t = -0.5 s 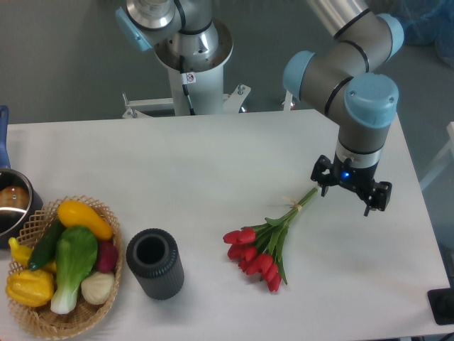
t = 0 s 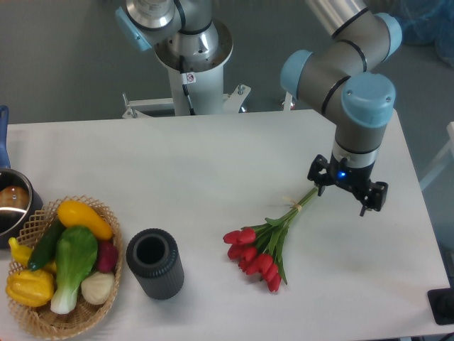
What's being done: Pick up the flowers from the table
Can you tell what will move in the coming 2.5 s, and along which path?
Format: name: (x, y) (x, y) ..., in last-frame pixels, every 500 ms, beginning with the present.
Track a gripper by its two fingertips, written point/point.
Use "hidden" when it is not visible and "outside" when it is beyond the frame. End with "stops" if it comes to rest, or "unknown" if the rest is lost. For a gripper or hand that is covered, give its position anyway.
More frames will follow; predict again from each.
robot gripper: (319, 196)/(362, 216) (281, 205)/(322, 224) (257, 214)/(297, 230) (255, 222)/(287, 236) (256, 230)/(275, 239) (257, 234)/(269, 240)

